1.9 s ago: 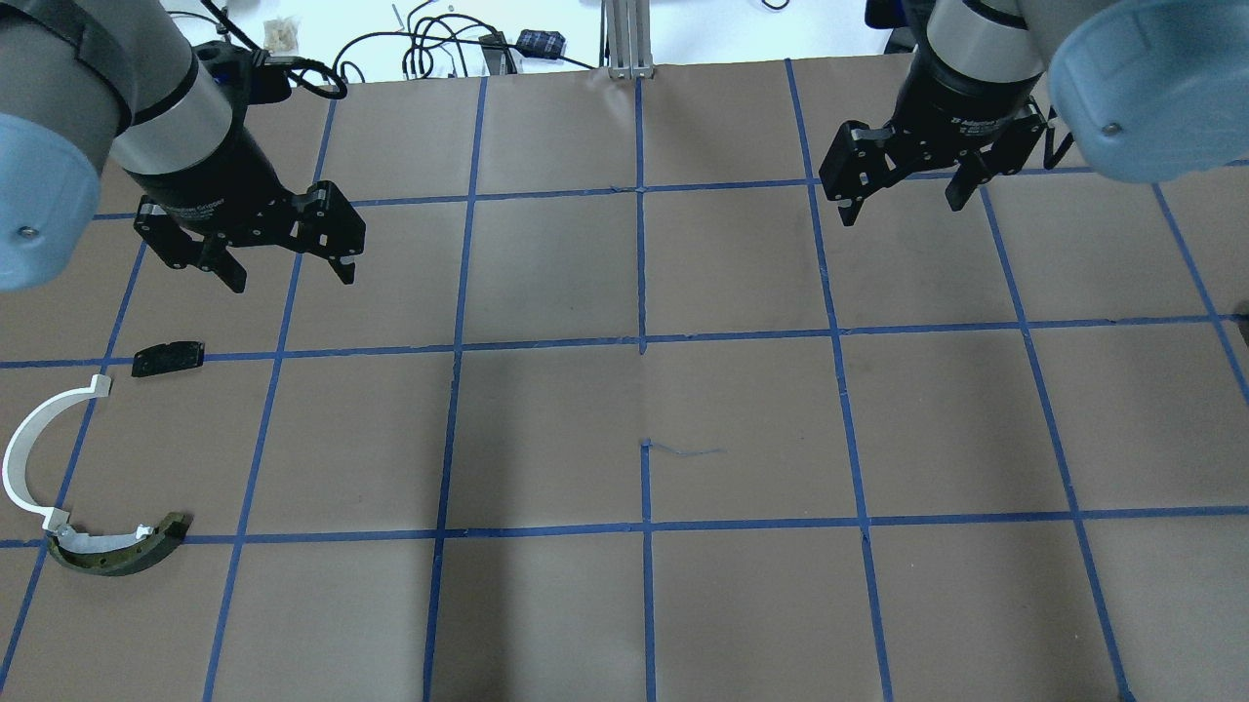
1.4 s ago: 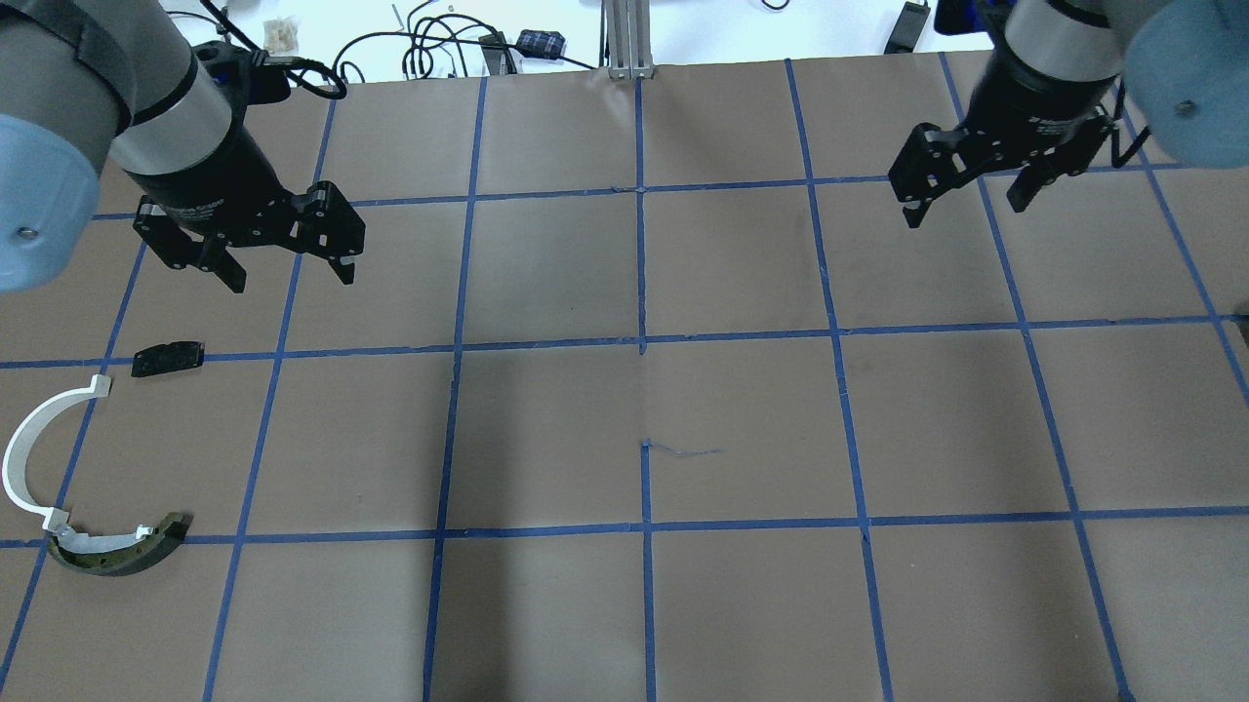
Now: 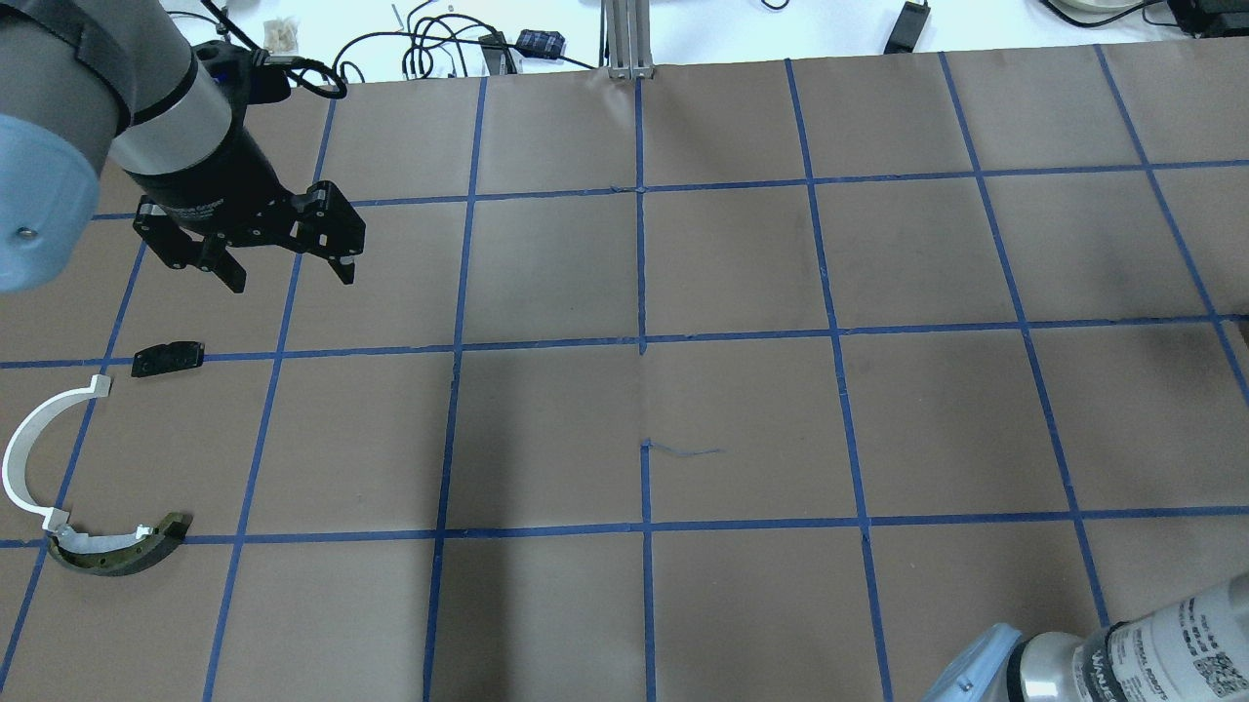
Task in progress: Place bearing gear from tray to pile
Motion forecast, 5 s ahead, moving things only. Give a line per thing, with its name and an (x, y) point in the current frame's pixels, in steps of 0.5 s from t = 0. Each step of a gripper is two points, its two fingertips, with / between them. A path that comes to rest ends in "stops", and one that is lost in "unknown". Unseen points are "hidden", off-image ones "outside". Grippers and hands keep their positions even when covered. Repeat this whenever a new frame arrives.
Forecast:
small black bearing gear: hidden hidden hidden hidden hidden hidden hidden (1029, 251) (746, 327) (612, 403) (611, 408)
robot's left gripper: (249, 284)/(348, 276) (249, 284)/(348, 276) (249, 285)/(348, 277) (248, 285)/(347, 277) (248, 286)/(348, 278) (249, 286)/(348, 278) (248, 285)/(347, 277) (247, 283)/(346, 275) (246, 283)/(345, 275) (244, 284)/(343, 275) (281, 278)/(372, 265)
robot's right gripper: outside outside outside outside outside outside outside (1052, 243)/(1070, 235) (745, 329)/(764, 328) (628, 412)/(647, 413) (639, 369)/(690, 361)

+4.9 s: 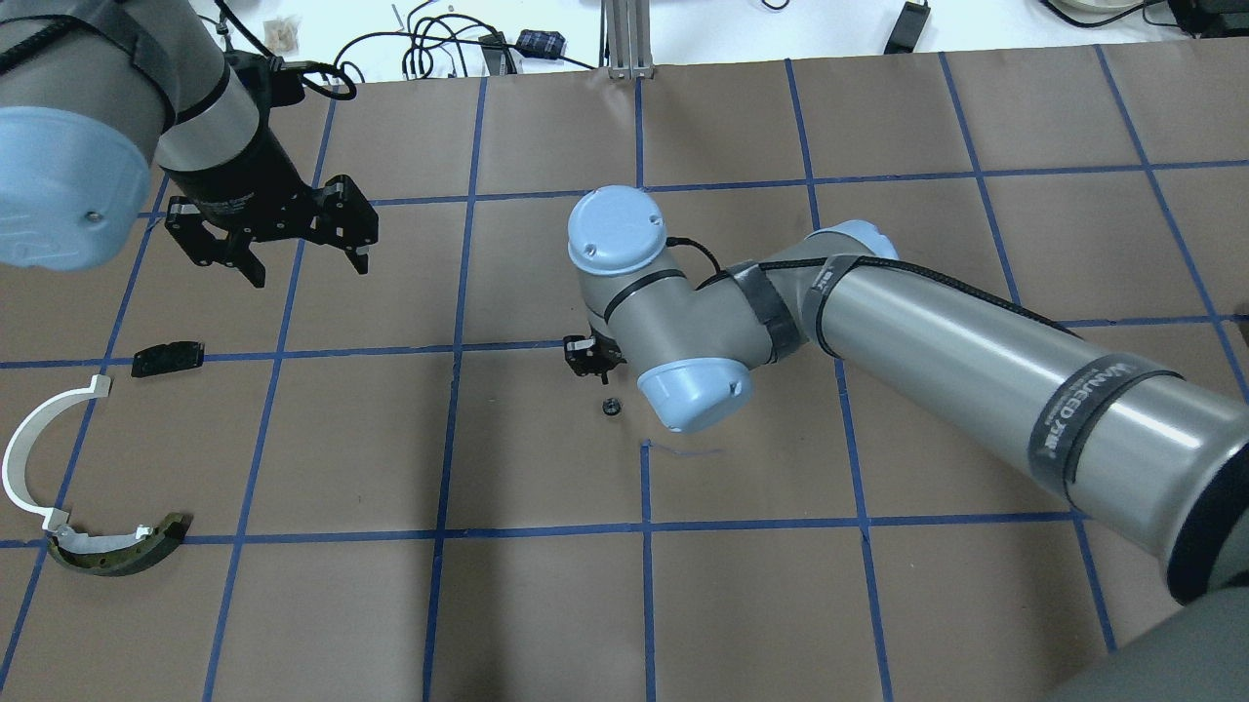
small black bearing gear: (611, 408) (611, 408) (611, 408) (611, 408) (611, 408) (611, 408) (611, 408) (609, 404) (563, 373) (432, 297) (299, 330)
robot's left gripper: (270, 279)/(364, 267) (391, 278)/(471, 269) (504, 324)/(578, 326) (555, 357)/(624, 367) (577, 381)/(642, 394) (585, 392)/(643, 405) (586, 396)/(633, 408) (600, 404)/(619, 409) (573, 376)/(590, 379) (427, 295)/(446, 296) (256, 294)/(275, 295)
robot's right gripper: (625, 382)/(673, 376) (876, 275)/(955, 260) (1216, 286)/outside outside outside outside outside outside outside outside (1046, 246)/(1066, 243)

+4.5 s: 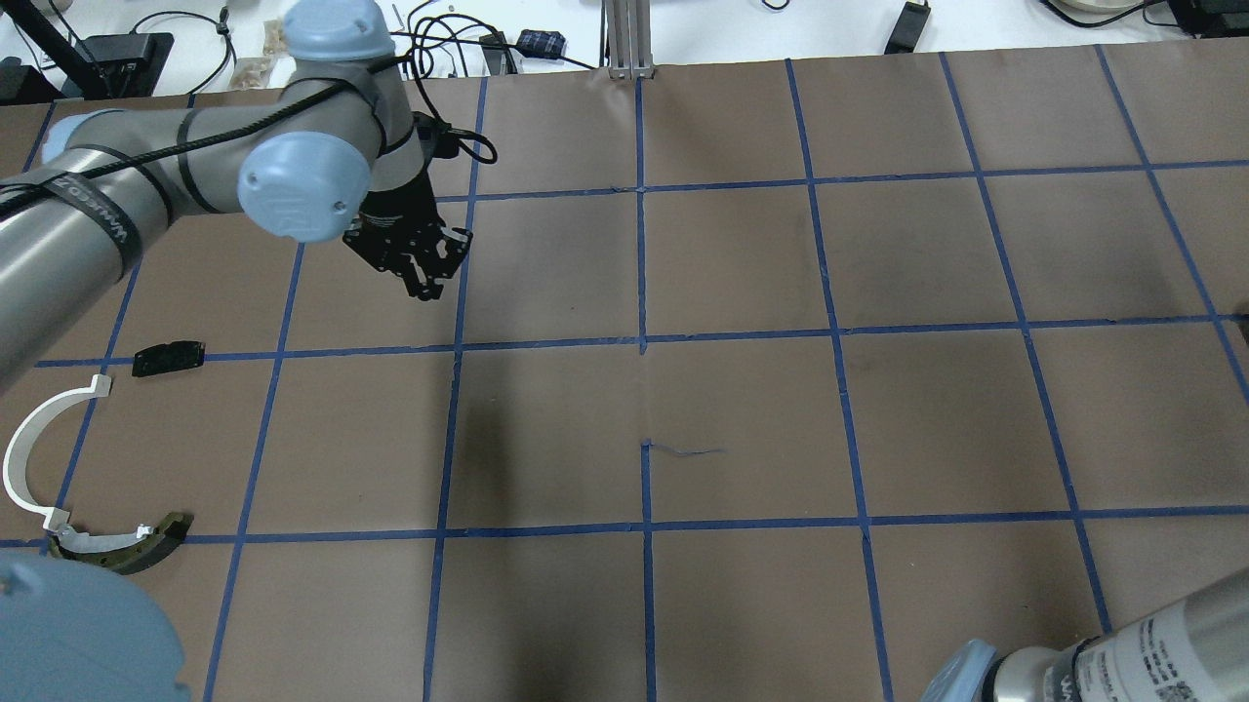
small black bearing gear: (425, 293) (293, 332) (160, 372) (86, 413) (110, 423) (127, 431) stops
small black bearing gear: hidden hidden (584, 363) (565, 391) stops
robot's left gripper: (418, 293)/(437, 295) (248, 295)/(267, 296) (138, 357)/(156, 357) (76, 417)/(93, 416) (102, 433)/(118, 432) (118, 428)/(134, 427) (93, 418)/(148, 416) (152, 321)/(220, 325) (366, 295)/(437, 291) (482, 337)/(552, 331) (509, 368)/(576, 365)
robot's right gripper: outside (1027, 246)/(1048, 244) (680, 314)/(699, 316) (572, 394)/(590, 397) (621, 333)/(684, 335) (797, 223)/(891, 221) (850, 253)/(954, 242) (857, 221)/(964, 205) (855, 183)/(958, 164) (873, 203)/(977, 181) (871, 199)/(976, 178)

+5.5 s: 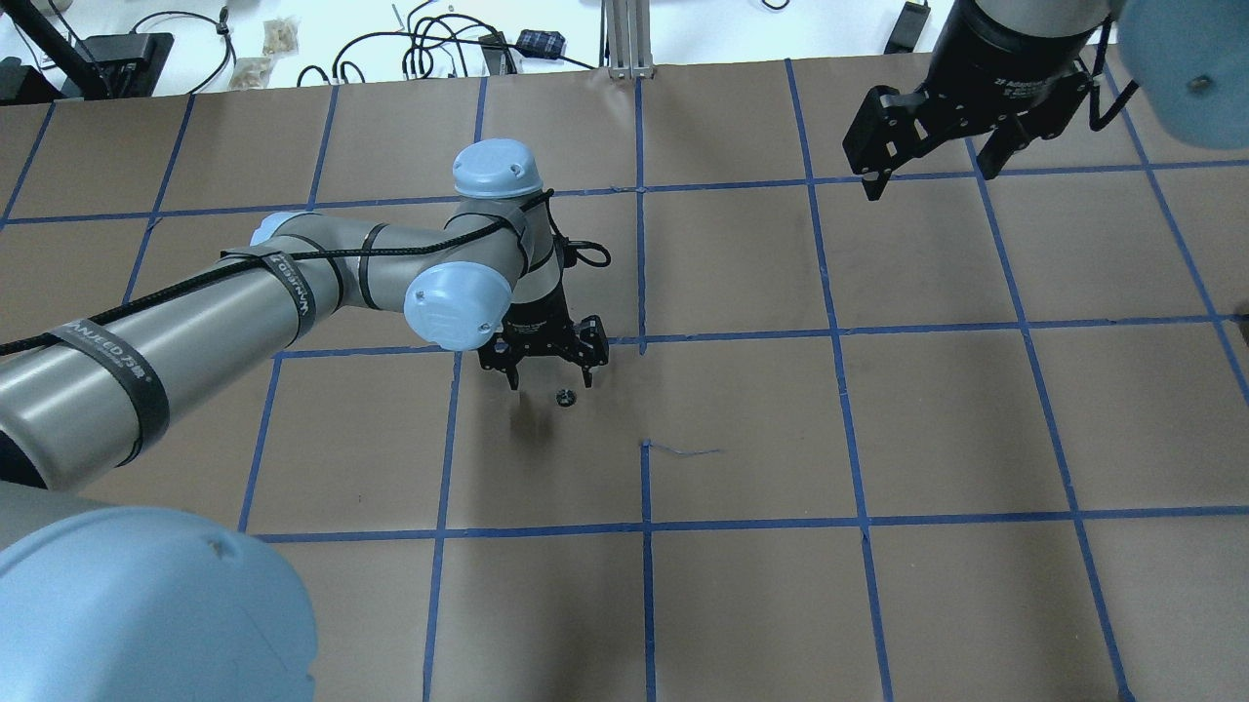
small black bearing gear: (566, 398) (566, 398) (566, 398) (502, 391) (381, 377) (260, 363) (159, 377) (150, 407) (149, 418) (150, 426) (153, 430)
robot's left gripper: (519, 385)/(586, 382) (525, 393)/(581, 391) (526, 399)/(581, 397) (544, 402)/(563, 401) (497, 365)/(515, 364) (282, 340)/(301, 338) (151, 383)/(169, 382) (141, 413)/(159, 413) (137, 424)/(154, 424) stops

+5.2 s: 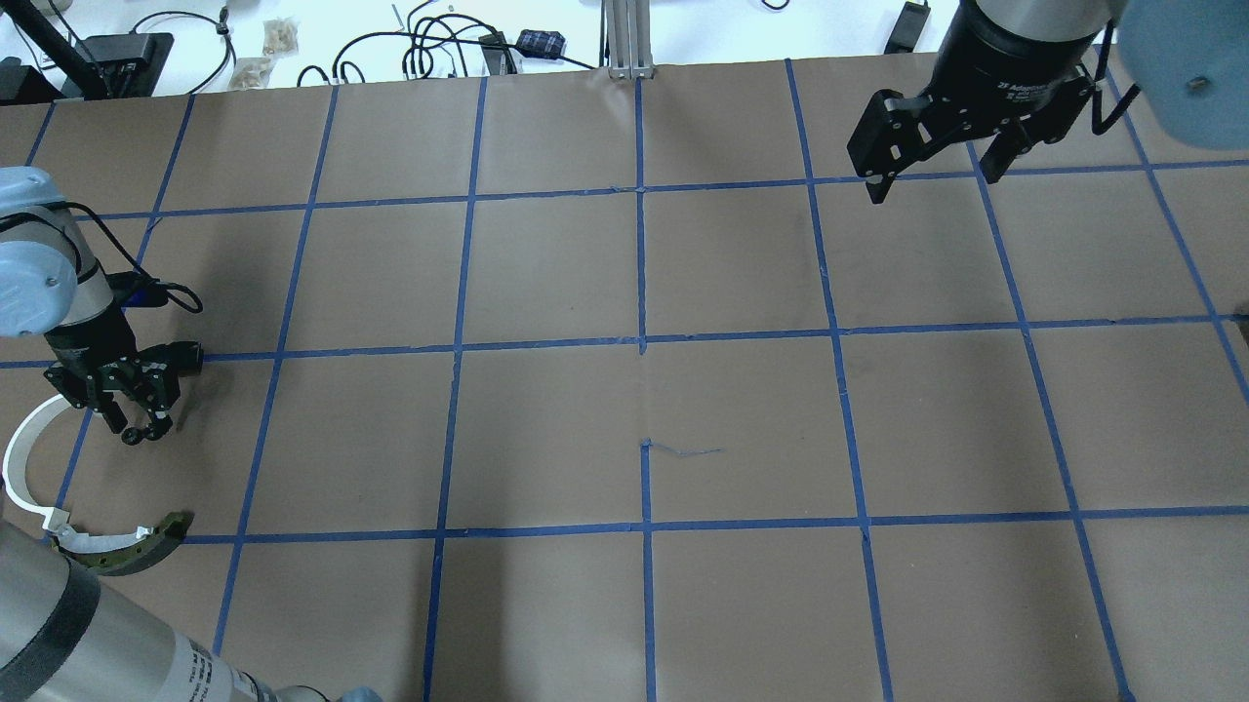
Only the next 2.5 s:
robot's left gripper: (125, 431)/(162, 431) (109, 383)/(174, 380) (156, 268)/(237, 267) (214, 234)/(308, 235) (248, 249)/(344, 250) (253, 280)/(349, 280)

